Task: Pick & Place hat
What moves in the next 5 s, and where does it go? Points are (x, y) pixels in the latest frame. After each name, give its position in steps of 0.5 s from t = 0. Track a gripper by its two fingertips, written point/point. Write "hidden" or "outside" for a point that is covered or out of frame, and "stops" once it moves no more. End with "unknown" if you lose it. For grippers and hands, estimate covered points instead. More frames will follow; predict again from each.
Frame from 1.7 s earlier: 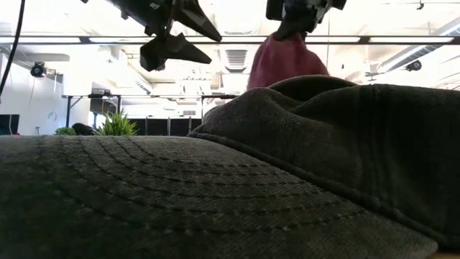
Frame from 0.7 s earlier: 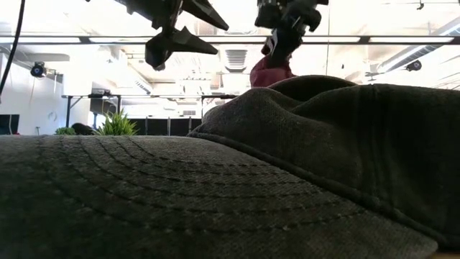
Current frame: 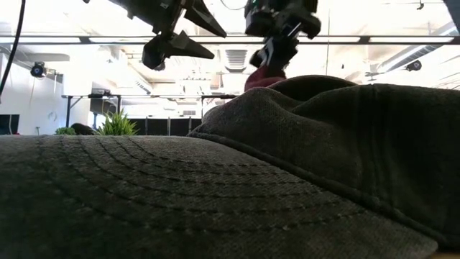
maroon cap: (273, 104) (264, 110) (259, 112) (259, 110) hidden hidden hidden hidden hidden hidden hidden
robot's left gripper: (214, 55)/(226, 36) (214, 55)/(225, 37) (213, 41)/(224, 24) (203, 60)/(215, 48) (205, 98)/(216, 90) (218, 117)/(227, 109) (226, 116)/(234, 109) (235, 126)/(244, 119) (234, 127)/(242, 121) (228, 120)/(236, 114) (207, 83)/(211, 72)
robot's right gripper: (267, 78)/(267, 78) (243, 93)/(243, 93) (250, 85)/(246, 91) (253, 85)/(250, 89) (251, 83)/(251, 88) (274, 70)/(278, 75) (325, 101)/(325, 104) (300, 128)/(302, 129) (305, 147)/(305, 147) (301, 118)/(301, 120) (312, 102)/(309, 108)

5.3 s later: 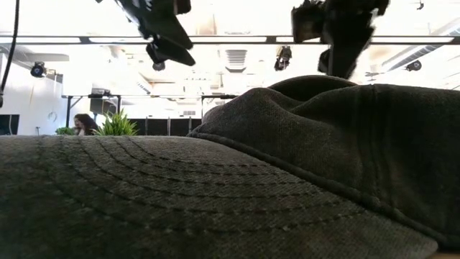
robot's left gripper: (192, 63)/(192, 48) (155, 64)/(142, 40) (184, 93)/(185, 89) (191, 138)/(186, 137) (202, 139)/(196, 135) (223, 137)/(222, 135) (195, 129)/(191, 128) (222, 151)/(222, 151) (237, 140)/(239, 139) (232, 82)/(226, 71) (201, 99)/(179, 87)
robot's right gripper: (334, 87)/(329, 99) (449, 74)/(426, 98) outside outside/(457, 117) (459, 106)/(442, 119) (455, 112)/(439, 122) outside/(447, 127) outside/(447, 129) outside/(448, 125) outside/(446, 127) (458, 169)/(405, 175)

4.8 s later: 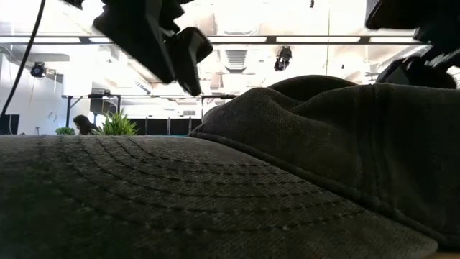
dark gray cap: (244, 174) (233, 174) (217, 178) (217, 178) (217, 178) (219, 177) (220, 175) stops
dark gray cap: (331, 129) (315, 125) (302, 112) (308, 62) (286, 47) (278, 36) (276, 25) (275, 18) hidden hidden hidden
robot's left gripper: (196, 90)/(174, 78) (216, 101)/(199, 89) (218, 106)/(204, 91) (242, 2)/outside (252, 30)/outside (240, 9)/(240, 6) outside outside outside outside outside
robot's right gripper: outside/(412, 147) (455, 192)/(399, 192) (343, 133)/(342, 134) (347, 43)/(346, 45) (300, 16)/(299, 19) outside/(306, 9) outside/(323, 2) outside outside outside outside

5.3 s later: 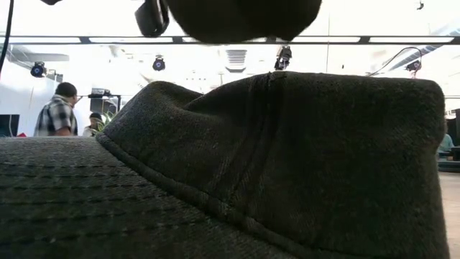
dark gray cap: (244, 1) (242, 15) (235, 53) (228, 80) (222, 91) (211, 106) (204, 113) (203, 115) hidden hidden hidden
robot's left gripper: outside outside (160, 16)/outside (154, 30)/(163, 11) (152, 29)/(162, 13) (165, 75)/(175, 67) (168, 92)/(177, 88) (167, 105)/(176, 102) (169, 97)/(177, 93) (131, 64)/(122, 31) (64, 47)/outside
robot's right gripper: outside outside (231, 15)/(231, 15) (207, 62)/(207, 62) (213, 83)/(213, 83) (207, 107)/(207, 107) (188, 89)/(188, 92) (187, 81)/(189, 89) (198, 73)/(200, 83) (255, 92)/(248, 111) (339, 78)/(341, 128)

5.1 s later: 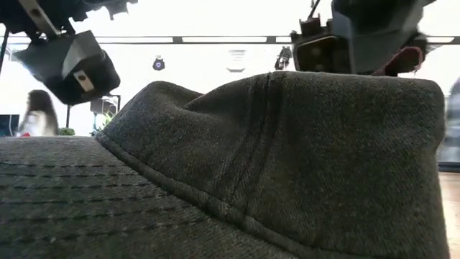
dark gray cap: (221, 174) (259, 178) (265, 180) (265, 178) (257, 176) (254, 179) (267, 177) (270, 176) (267, 159) (246, 125) (224, 84)
robot's left gripper: (51, 63)/outside (77, 175)/(1, 113) (89, 228)/(44, 207) (114, 224)/(83, 207) (110, 238)/(84, 232) (121, 236)/(102, 234) (144, 221)/(133, 217) (147, 219)/(137, 213) (173, 152)/(169, 137) (207, 81)/(220, 62) (196, 35)/(209, 15)
robot's right gripper: (355, 84)/(360, 139) (331, 120)/(354, 170) (401, 160)/(426, 217) (300, 139)/(325, 195) (282, 108)/(295, 160) (288, 157)/(315, 200) (282, 165)/(303, 198) (287, 200)/(290, 203) (258, 100)/(258, 102) (250, 57)/(250, 59) (220, 26)/(220, 28)

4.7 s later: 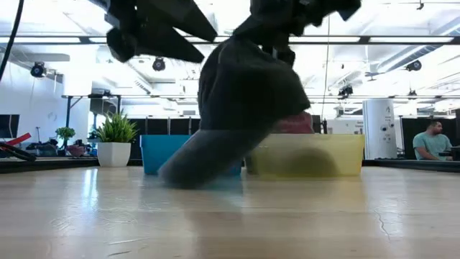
dark gray cap: (237, 112) (218, 73) (209, 72) (212, 104) (204, 118) (202, 123) (206, 124) (206, 124) (206, 124) (198, 132) (195, 135)
robot's left gripper: (203, 57)/(215, 37) (188, 27)/(201, 8) outside outside outside outside (154, 13)/(163, 1) (182, 49)/(183, 40) (194, 100)/(195, 95) (184, 120)/(184, 113) (197, 99)/(199, 92)
robot's right gripper: (237, 39)/(237, 41) (212, 20)/(211, 22) (206, 30)/(206, 31) (206, 60)/(205, 61) (194, 87)/(193, 87) (186, 102)/(186, 101) (191, 103)/(190, 99) (217, 77)/(221, 80) (227, 122)/(232, 123) (228, 138)/(235, 138) (223, 141)/(230, 140)

